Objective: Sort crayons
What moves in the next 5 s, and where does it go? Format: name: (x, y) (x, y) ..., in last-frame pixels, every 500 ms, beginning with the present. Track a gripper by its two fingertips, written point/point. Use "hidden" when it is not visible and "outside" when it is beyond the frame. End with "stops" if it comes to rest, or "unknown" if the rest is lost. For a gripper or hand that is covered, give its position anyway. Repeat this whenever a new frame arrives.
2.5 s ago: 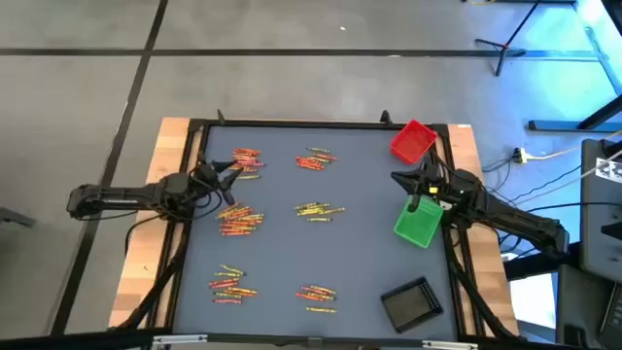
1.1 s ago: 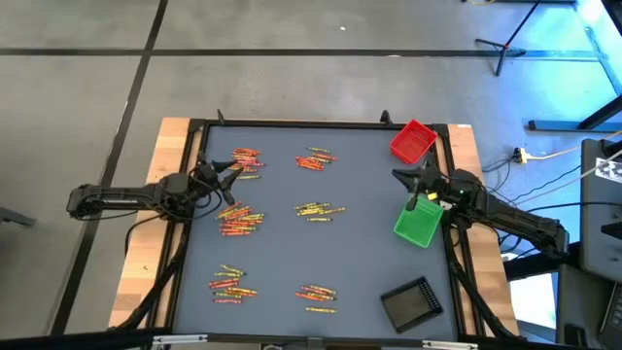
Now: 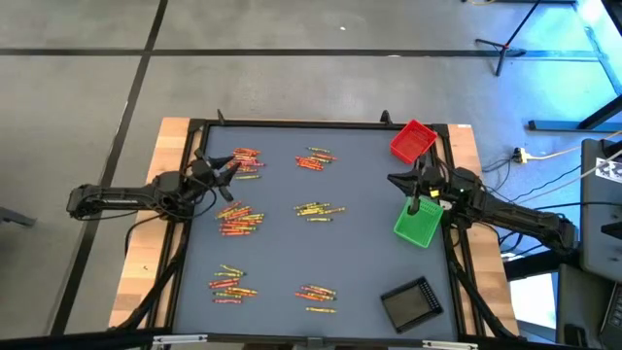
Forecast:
robot's left gripper: (236, 155)/(241, 162) (242, 164)/(246, 171) (253, 168)/(255, 175) (272, 163)/(275, 170) (281, 172)/(283, 180) (281, 172)/(283, 180) (281, 171)/(283, 179) (281, 170)/(283, 178) stops
robot's right gripper: (387, 178)/(388, 176) (368, 176)/(369, 174) (344, 186)/(344, 185) (339, 206)/(338, 197) (337, 213)/(336, 205) (337, 213)/(336, 208) (337, 211)/(337, 210) (338, 212)/(337, 209) (338, 215)/(337, 206) (326, 155)/(329, 143) (326, 145)/(329, 137)

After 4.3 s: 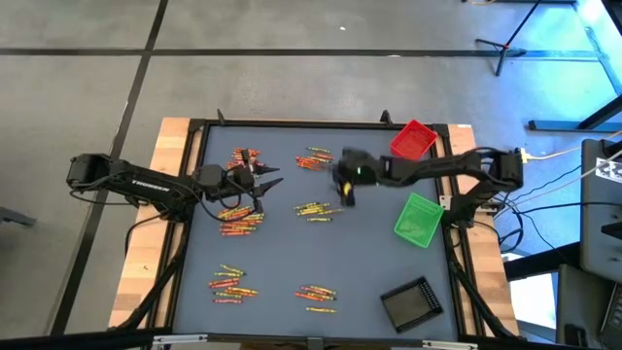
yellow crayon: (319, 150) (319, 150) (319, 150) (319, 150) (321, 148) (335, 139) (370, 130) (400, 135) hidden hidden (404, 152)
robot's right gripper: (327, 183)/(328, 170) (325, 141)/(329, 131) (325, 150)/(327, 144) (325, 154)/(327, 149) (326, 152)/(326, 151) (330, 143)/(330, 143) (374, 129)/(374, 128) (408, 134)/(408, 134) (415, 148)/(416, 148) (412, 147)/(416, 144) (380, 132)/(387, 126)

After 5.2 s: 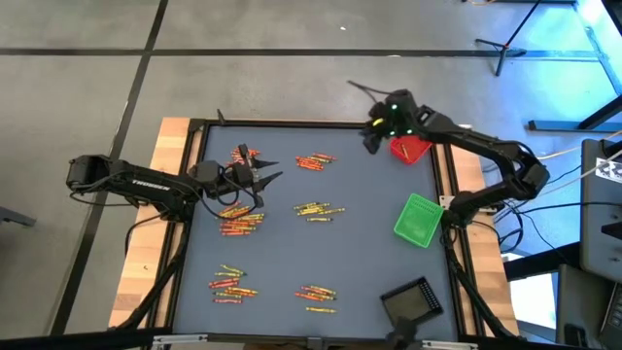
yellow crayon: (319, 159) (319, 159) (319, 159) (319, 159) (319, 159) (320, 159) (322, 159) (322, 159) (321, 161) (323, 159) (338, 150)
orange crayon: (310, 164) (310, 164) (310, 164) (310, 164) (310, 164) (310, 164) (310, 164) (310, 164) (310, 166) (306, 174) (301, 184)
orange crayon: (309, 167) (309, 167) (309, 167) (309, 167) (309, 167) (309, 167) (309, 167) (309, 167) (308, 169) (304, 177) (299, 186)
robot's right gripper: (357, 134)/(363, 126) (330, 159)/(332, 151) (326, 158)/(327, 156) (326, 164)/(327, 160) (327, 162)/(328, 161) (327, 160)/(327, 160) (333, 153)/(333, 153) (329, 165)/(330, 160) (329, 167)/(330, 163) (330, 164)/(330, 163) (343, 152)/(343, 151)

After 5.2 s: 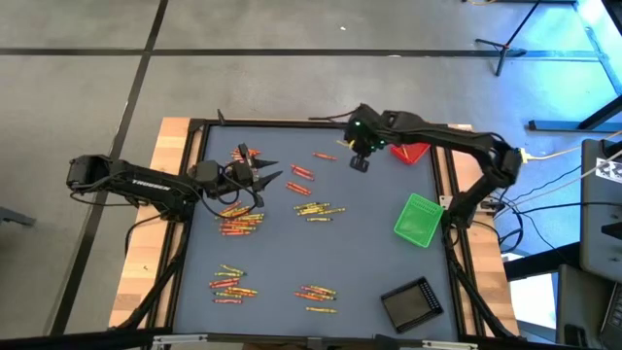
yellow crayon: (347, 146) (376, 145) (404, 143) hidden hidden (413, 149) (413, 149) (413, 149) (413, 149) (413, 149) hidden
orange crayon: (326, 157) (326, 157) (326, 157) (326, 157) (326, 157) (326, 157) (326, 157) (326, 157) (326, 157) (328, 156) (341, 159)
robot's right gripper: (354, 148)/(355, 147) (390, 139)/(391, 138) (412, 145)/(413, 145) (412, 150)/(414, 149) (392, 141)/(399, 136) (357, 142)/(362, 135) (340, 149)/(344, 143) (328, 154)/(331, 148) (328, 160)/(331, 154) (330, 157)/(330, 156) (339, 160)/(339, 159)

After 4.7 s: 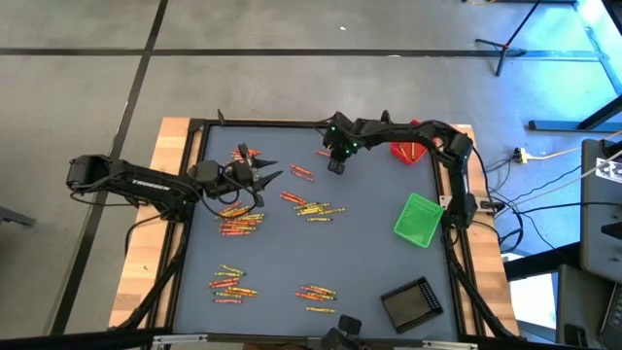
orange crayon: (328, 156) (350, 162) (379, 177) (414, 207) hidden (413, 227) stops
robot's right gripper: (331, 158)/(331, 157) (350, 162)/(350, 161) (385, 180)/(386, 179) (416, 211)/(417, 210) (425, 224)/(426, 224) (420, 224)/(423, 221) (390, 209)/(394, 202) (348, 184)/(352, 176) (321, 175)/(324, 168) (308, 170)/(311, 164) (309, 173)/(311, 167)

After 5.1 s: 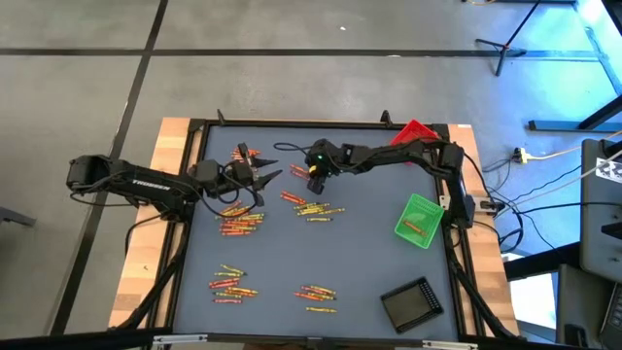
red crayon: (302, 169) (302, 169) (309, 164) (316, 157) (340, 160) (372, 169) (397, 193) (406, 206) (414, 216) stops
robot's right gripper: (308, 175)/(311, 169) (309, 175)/(312, 169) (312, 169)/(312, 168) (322, 161)/(322, 160) (345, 167)/(345, 165) (385, 173)/(385, 172) (406, 201)/(407, 200) (426, 221)/(427, 220) (424, 228)/(428, 224) (382, 207)/(390, 195) (346, 189)/(352, 179)

